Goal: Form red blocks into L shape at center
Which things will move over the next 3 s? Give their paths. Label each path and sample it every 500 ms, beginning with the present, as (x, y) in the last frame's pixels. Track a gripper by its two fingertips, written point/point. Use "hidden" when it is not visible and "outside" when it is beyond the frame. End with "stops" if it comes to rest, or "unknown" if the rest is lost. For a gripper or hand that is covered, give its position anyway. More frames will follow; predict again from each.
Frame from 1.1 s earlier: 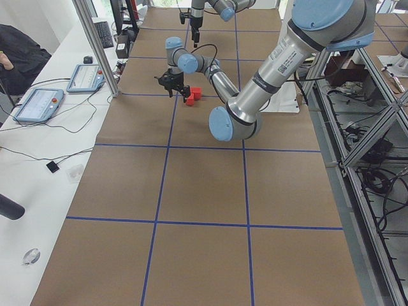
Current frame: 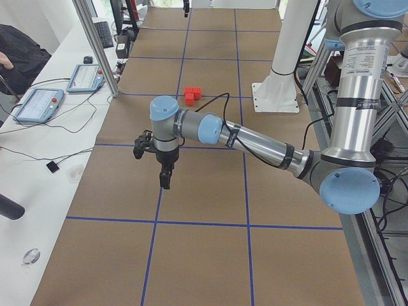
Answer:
robot's left gripper: (167, 189)/(171, 170) (162, 229)/(171, 206) (162, 230)/(170, 207) (162, 225)/(169, 202) stops
robot's right gripper: (186, 17)/(185, 11) (193, 4)/outside (200, 4)/outside (201, 6)/(203, 1) (202, 9)/(203, 4) stops

